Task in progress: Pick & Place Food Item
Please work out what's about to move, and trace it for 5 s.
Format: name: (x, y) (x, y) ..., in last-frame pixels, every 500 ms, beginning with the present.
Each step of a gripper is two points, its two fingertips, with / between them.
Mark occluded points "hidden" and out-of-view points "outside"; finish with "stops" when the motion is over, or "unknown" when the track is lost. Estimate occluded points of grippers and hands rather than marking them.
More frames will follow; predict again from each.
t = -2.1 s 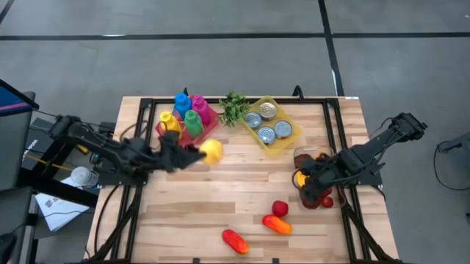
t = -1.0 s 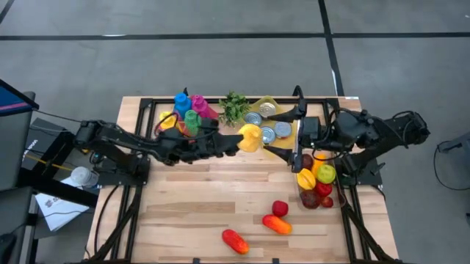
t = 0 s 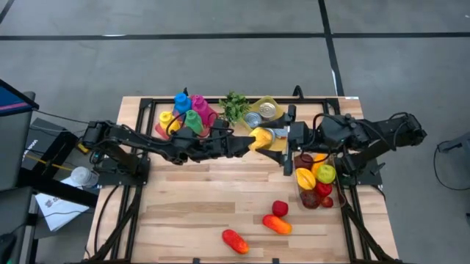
yellow pear: (261, 140) (261, 142) hidden hidden hidden hidden hidden hidden hidden hidden (322, 155)
red-orange mango: (235, 241) (235, 241) (235, 241) (235, 241) (235, 241) (235, 241) (235, 241) (235, 241) (237, 239) (241, 216) (243, 166)
robot's left gripper: (260, 142)/(256, 139) (260, 142)/(255, 139) (248, 150)/(243, 152) (237, 147)/(235, 152) (237, 152)/(237, 158) (229, 177)/(227, 190) (235, 232)/(227, 249) (243, 238)/(233, 258) (242, 232)/(237, 248) (249, 211)/(249, 224) (244, 163)/(246, 175)
robot's right gripper: (256, 151)/(258, 127) (260, 141)/(260, 135) (304, 144)/(306, 141) (318, 152)/(321, 150) (316, 148)/(322, 144) (310, 153)/(323, 144) (303, 165)/(314, 154) (304, 170)/(314, 157) (303, 170)/(313, 157) (293, 178)/(301, 164) (267, 177)/(268, 159)

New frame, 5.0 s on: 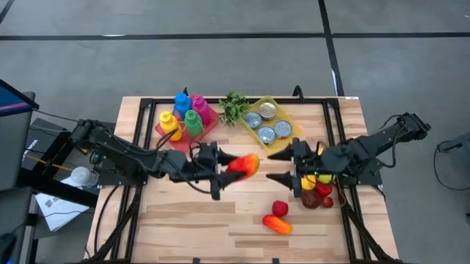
red-orange mango: (243, 166) (242, 160) (244, 152) (248, 151) (248, 150) (281, 163) hidden hidden (328, 194) stops
robot's left gripper: (244, 163)/(246, 175) (244, 151)/(246, 165) (245, 144)/(247, 157) (249, 144)/(251, 157) (249, 142)/(251, 155) (250, 154)/(251, 172) (249, 158)/(251, 174) (249, 157)/(251, 173) (248, 180)/(245, 199) (271, 205)/(268, 224) (274, 220)/(270, 238)
robot's right gripper: (267, 177)/(268, 159) (263, 162)/(262, 143) (261, 158)/(259, 138) (252, 155)/(251, 137) (253, 151)/(251, 142) (277, 158)/(278, 151) (311, 183)/(318, 177) (318, 190)/(324, 181) (317, 196)/(327, 180) (324, 202)/(331, 184) (324, 202)/(331, 184)

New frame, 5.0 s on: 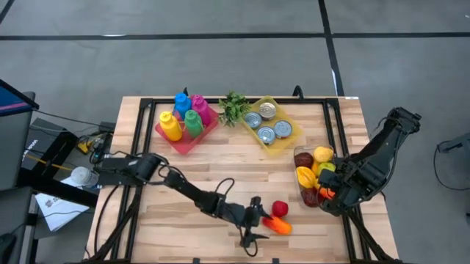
orange-yellow mango: (277, 224) (279, 224) (282, 224) (286, 227) (286, 230) (275, 201) (256, 151) (231, 120) (241, 130) (249, 131) (253, 131)
robot's left gripper: (274, 220)/(270, 238) (272, 217)/(270, 234) (272, 212)/(272, 227) (276, 216)/(274, 230) (282, 224)/(280, 234) (273, 212)/(272, 222) (259, 163)/(260, 172) (214, 114)/(209, 125) (234, 123)/(232, 136) (236, 125)/(234, 139) (243, 126)/(241, 140)
robot's right gripper: (324, 202)/(331, 184) (323, 201)/(330, 183) (321, 202)/(329, 184) (318, 204)/(325, 186) (315, 207)/(323, 189) (314, 211)/(319, 192) (299, 200)/(300, 177) (271, 149)/(278, 121) (249, 141)/(254, 109) (255, 150)/(257, 117) (256, 150)/(255, 116)

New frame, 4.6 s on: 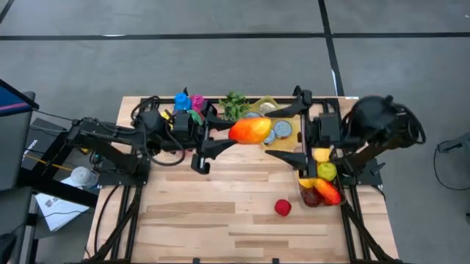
orange-yellow mango: (250, 131) (254, 132) (258, 133) (303, 123) (307, 163) (309, 167) (307, 170) (305, 175) stops
robot's left gripper: (237, 125)/(236, 139) (244, 127)/(243, 141) (245, 128)/(244, 141) (229, 126)/(229, 148) (208, 120)/(209, 139) (209, 121)/(210, 139) (209, 123)/(210, 140) (219, 146)/(218, 164) (181, 124)/(180, 141) (180, 133)/(179, 148) (178, 136)/(177, 149)
robot's right gripper: (263, 148)/(263, 114) (255, 149)/(254, 117) (254, 142)/(254, 123) (293, 125)/(297, 112) (300, 157)/(309, 150) (303, 165)/(313, 163) (298, 165)/(312, 161) (283, 176)/(293, 165) (284, 212)/(281, 193) (279, 218)/(277, 200) (281, 218)/(281, 200)

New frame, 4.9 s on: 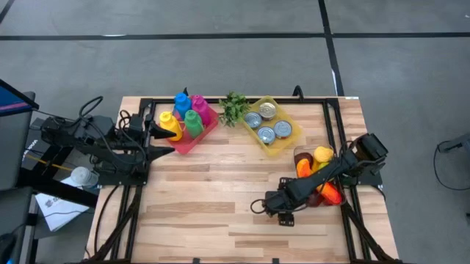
red apple: hidden hidden hidden (273, 170) (307, 164) hidden hidden hidden (319, 170) stops
robot's left gripper: (178, 135)/(176, 149) (176, 139)/(175, 149) (171, 145)/(170, 149) (181, 162)/(181, 162) (184, 160)/(184, 160) (185, 162)/(185, 162) (186, 162)/(186, 163) (186, 162)/(186, 162) (186, 162)/(186, 162) (185, 160)/(185, 160) (183, 156)/(183, 156)
robot's right gripper: (283, 214)/(284, 196) (282, 215)/(283, 202) (269, 207)/(272, 194) (256, 174)/(257, 162) (312, 166)/(291, 156) (294, 173)/(298, 166) (315, 165)/(327, 159) (308, 167)/(324, 158) (303, 148)/(313, 137) (329, 121)/(329, 121) (318, 136)/(318, 136)

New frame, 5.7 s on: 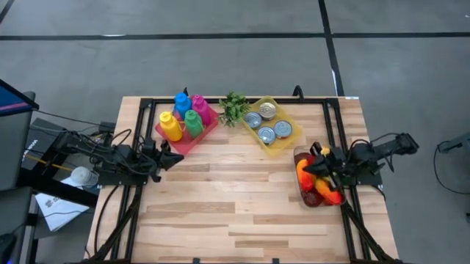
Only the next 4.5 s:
robot's left gripper: (184, 157)/(184, 157) (186, 158)/(186, 159) (184, 159)/(184, 159) (181, 176)/(181, 176) (182, 171)/(182, 171) (184, 167)/(184, 167) (188, 169)/(188, 169) (188, 169)/(188, 170) (183, 163)/(183, 163) (184, 164)/(184, 164)

